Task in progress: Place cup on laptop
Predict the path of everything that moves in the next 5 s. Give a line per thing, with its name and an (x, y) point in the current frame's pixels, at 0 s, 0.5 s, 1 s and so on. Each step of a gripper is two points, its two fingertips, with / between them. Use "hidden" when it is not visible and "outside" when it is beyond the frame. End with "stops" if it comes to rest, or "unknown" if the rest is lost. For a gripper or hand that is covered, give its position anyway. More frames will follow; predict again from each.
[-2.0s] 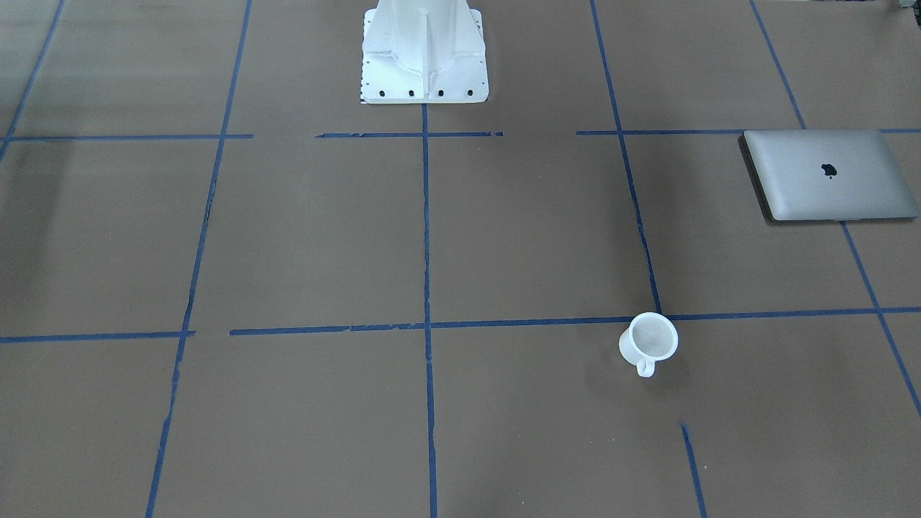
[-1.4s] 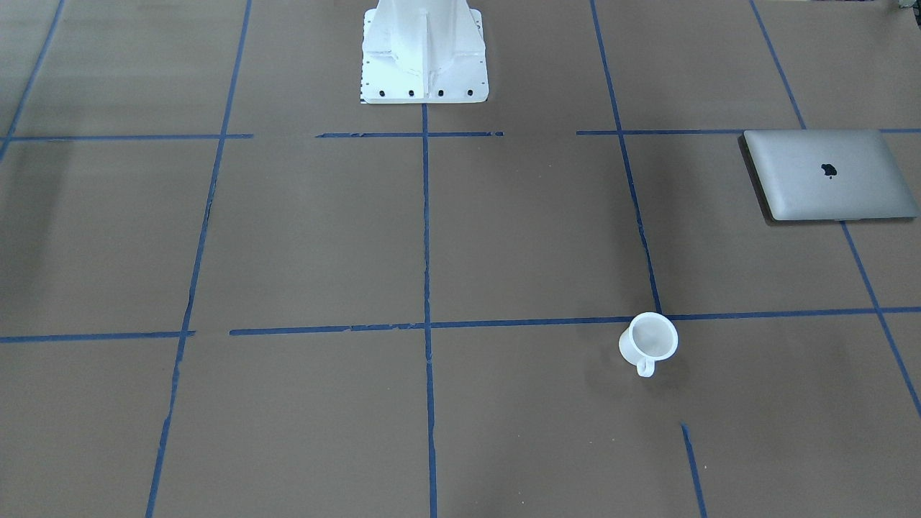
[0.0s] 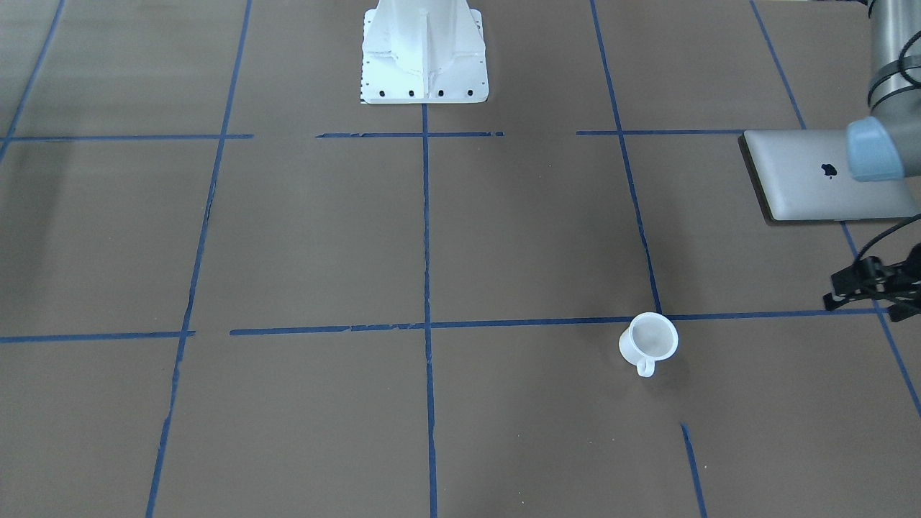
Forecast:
white cup: (649, 341) (649, 341) (649, 341) (650, 340) (651, 339) (668, 331) (744, 294) (789, 238) (834, 183) (853, 157) (851, 157)
robot's left gripper: (887, 316)/(827, 305) (754, 346)/(699, 339) (705, 375)/(652, 372) (676, 375)/(631, 373) (661, 371)/(626, 369) (660, 375)/(651, 375) (753, 331)/(744, 330) (843, 222)/(835, 222) (858, 187)/(850, 188) stops

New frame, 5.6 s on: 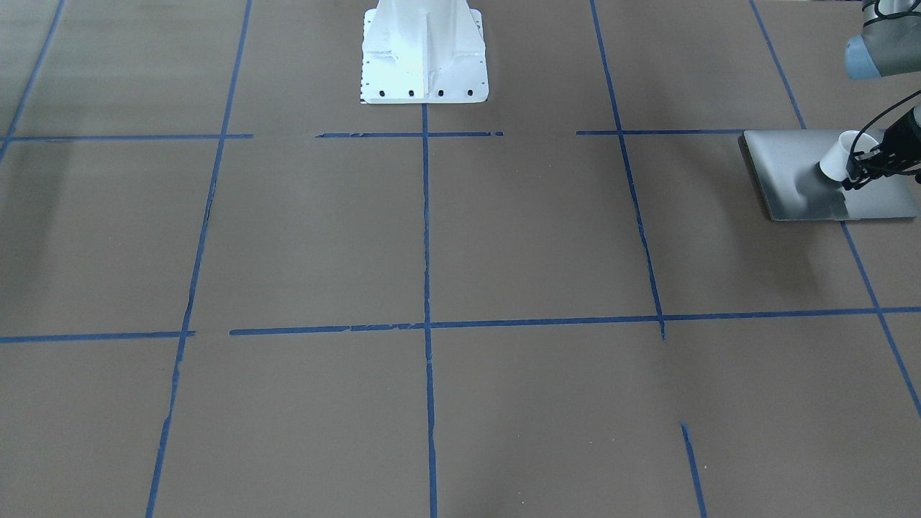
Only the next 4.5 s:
robot's left gripper: (851, 187)/(844, 187) (856, 185)/(825, 186) (844, 181)/(806, 176) outside/(877, 208) outside outside stops

